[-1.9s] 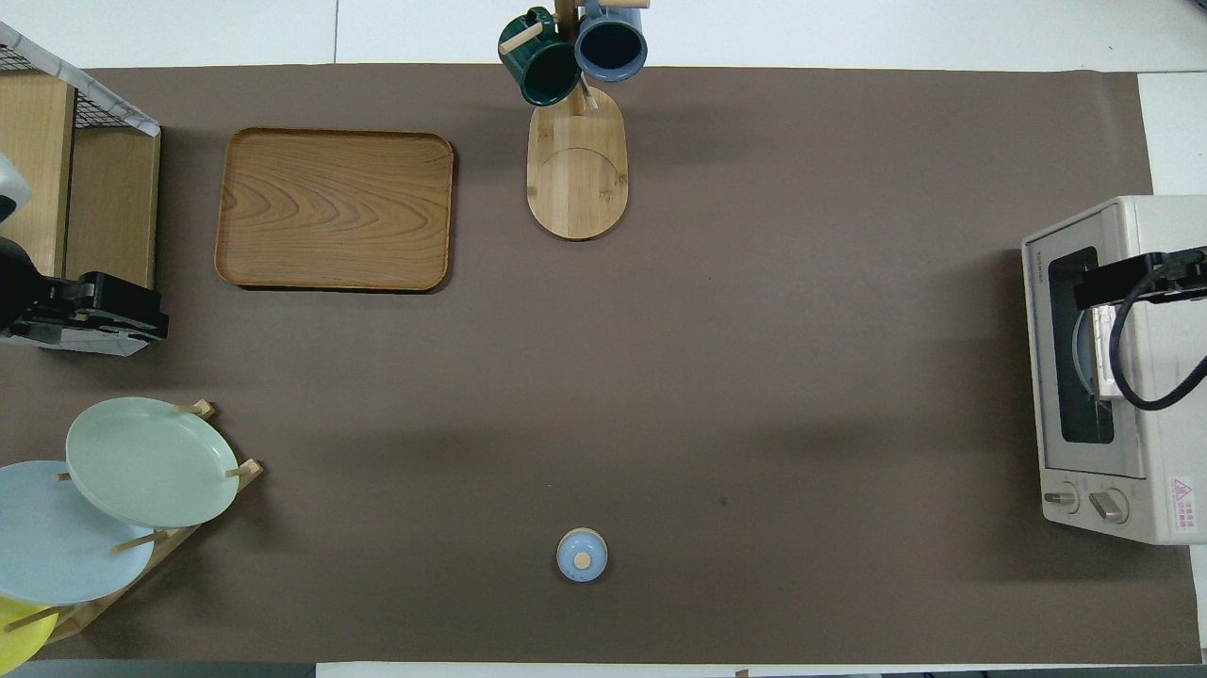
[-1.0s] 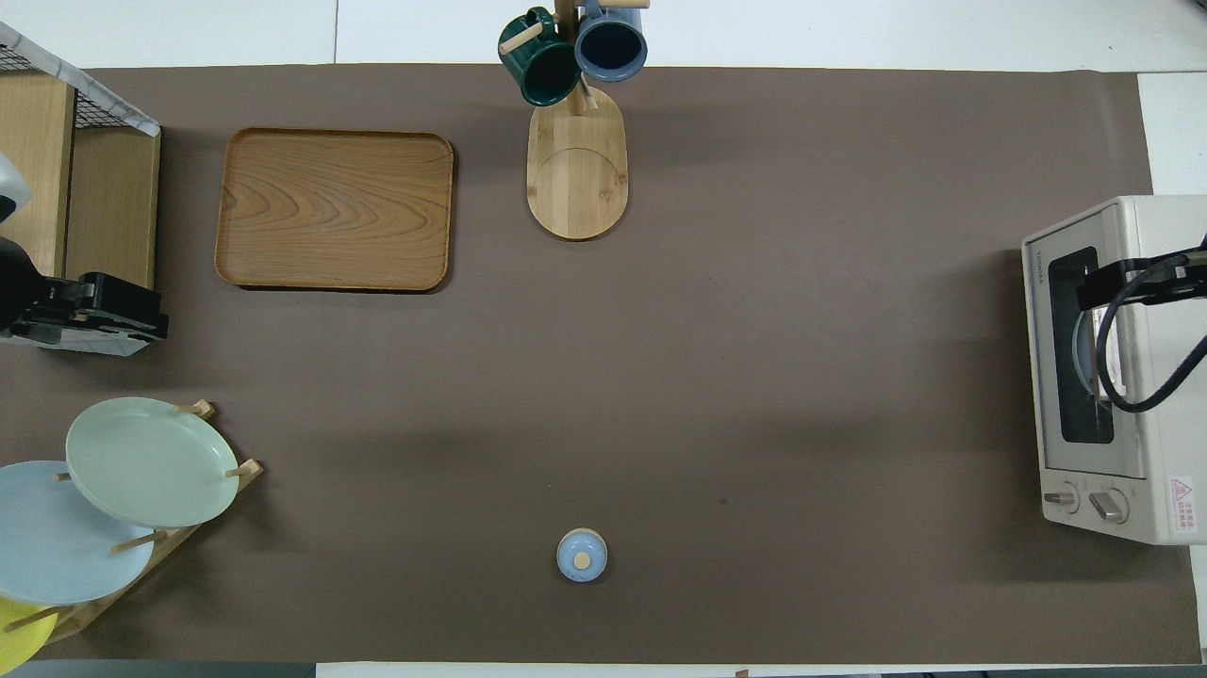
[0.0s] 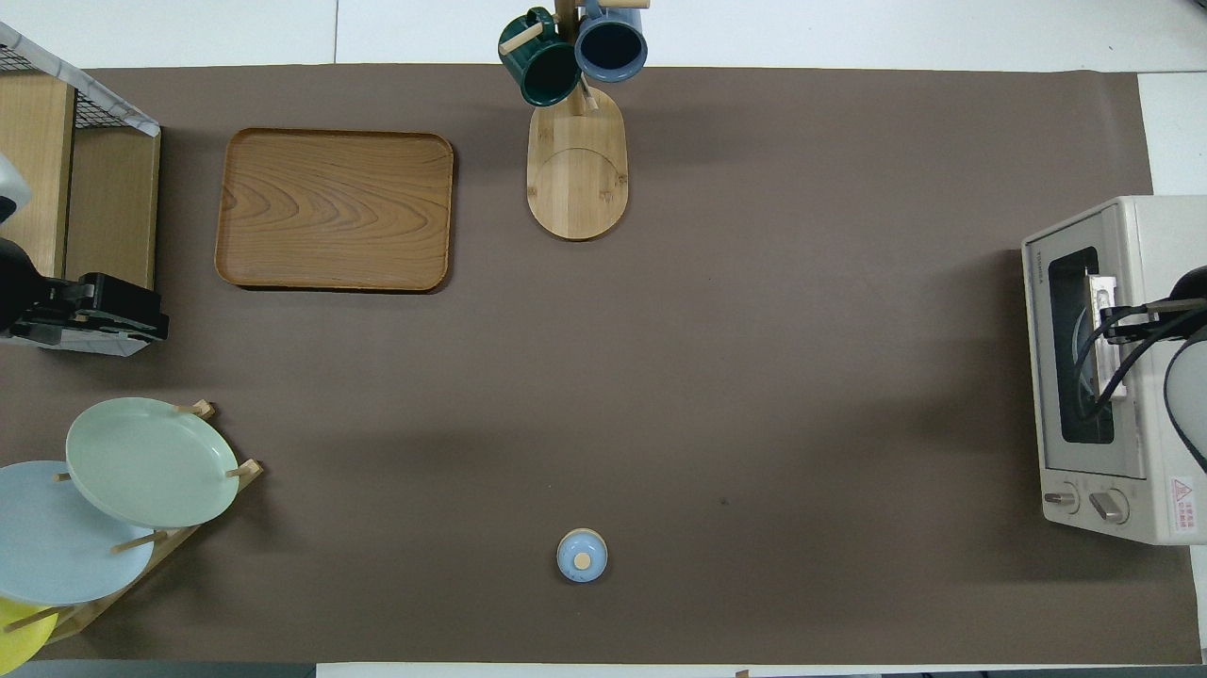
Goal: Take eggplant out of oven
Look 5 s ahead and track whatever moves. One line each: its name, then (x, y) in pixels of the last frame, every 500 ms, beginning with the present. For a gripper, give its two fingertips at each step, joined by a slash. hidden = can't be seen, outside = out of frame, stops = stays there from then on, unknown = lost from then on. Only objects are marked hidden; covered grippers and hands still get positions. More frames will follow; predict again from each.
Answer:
toaster oven door: (1084, 343) (1084, 343) (1072, 343) (1014, 347) (986, 352) stops
robot's right gripper: (1117, 333)/(1116, 333) (1105, 343)/(1104, 343) (1083, 343)/(1082, 343) (964, 341)/(963, 341) (914, 341)/(914, 341) (911, 327)/(910, 327) (996, 317)/(959, 315) (1009, 340)/(978, 336) (997, 346)/(994, 345) (942, 328)/(940, 329) (732, 337)/(729, 338)

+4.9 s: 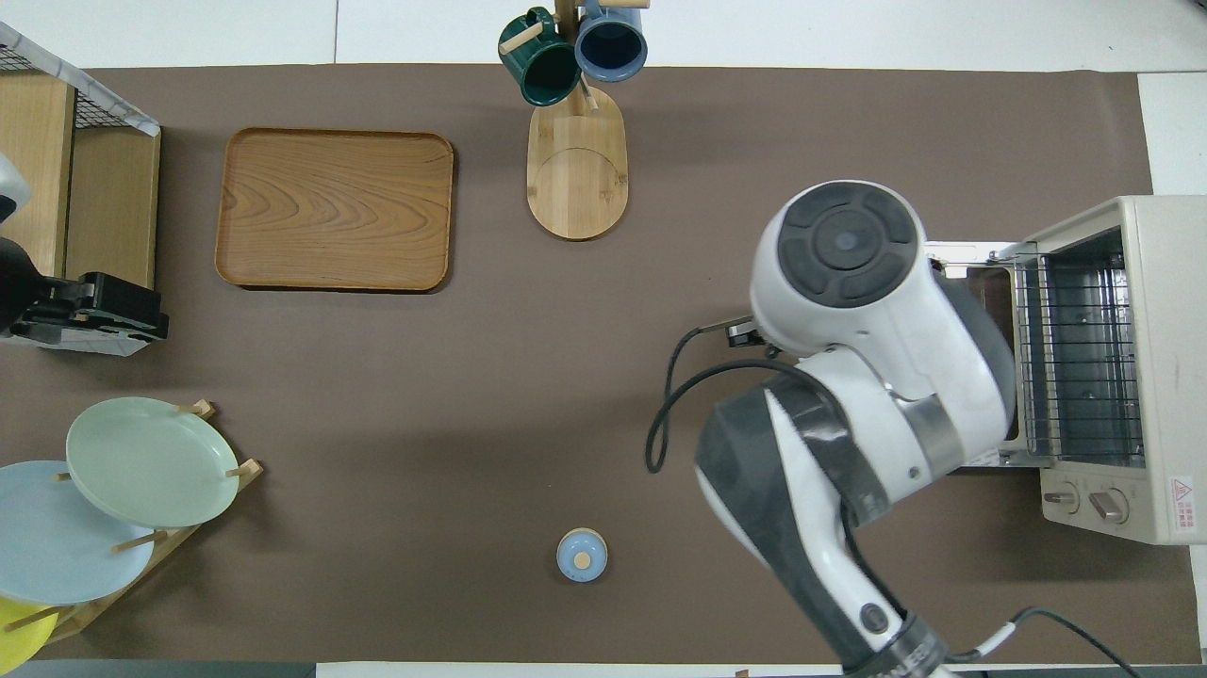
toaster oven door: (977, 354) (977, 354) (977, 354) (977, 354) (977, 354) (977, 354) (977, 354) (977, 354) (1004, 350) (1059, 344) (1084, 343)
light blue plate: hidden (619, 354) (596, 356) (576, 354) stops
purple eggplant: hidden (639, 362) (613, 363) (585, 354) (575, 351) (573, 351) (575, 352) (575, 352) (575, 352) (491, 313) (356, 236)
robot's left gripper: (154, 324)/(53, 329) (148, 323)/(47, 329) (137, 321)/(36, 329) (135, 319)/(33, 328) (158, 304)/(58, 308) (391, 334)/(312, 315) (560, 369)/(496, 343) (599, 378)/(541, 350) (602, 381)/(555, 357) (537, 336)/(521, 331) (330, 237)/(312, 239)
robot's right gripper: (793, 329)/(791, 330) (569, 352)/(567, 352) (529, 353)/(527, 353) (524, 346)/(498, 343) (678, 307)/(666, 305) (853, 337)/(852, 337) (878, 356)/(878, 356) (904, 359)/(904, 359) (938, 349)/(937, 349) (1076, 341)/(1068, 342) (1118, 338)/(1086, 343)

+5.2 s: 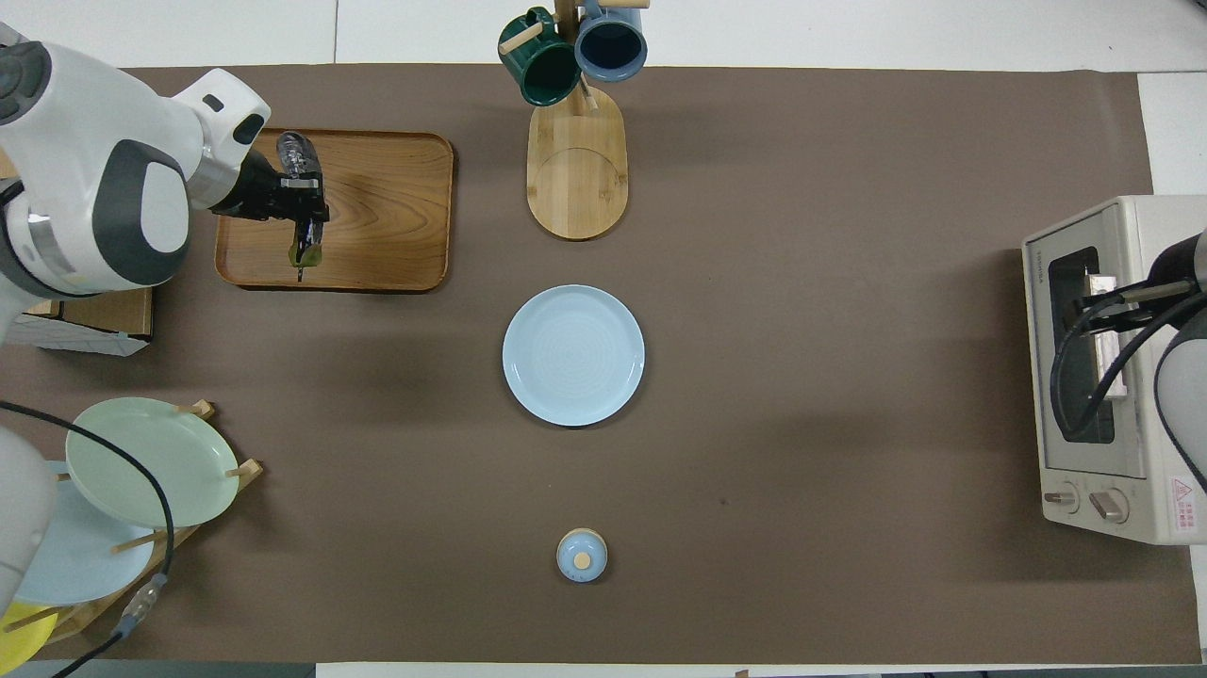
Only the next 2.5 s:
robot's left gripper: (322, 208)/(306, 211) (329, 192)/(313, 195) (335, 192)/(292, 197) (275, 186)/(205, 195) (129, 250)/(29, 257) (129, 340)/(29, 347)
robot's right gripper: (1118, 317)/(1072, 325) (1129, 307)/(1034, 324) (1137, 286)/(1041, 302) (1152, 285)/(1053, 301) (1166, 285)/(1065, 301) (1168, 284)/(1066, 300)

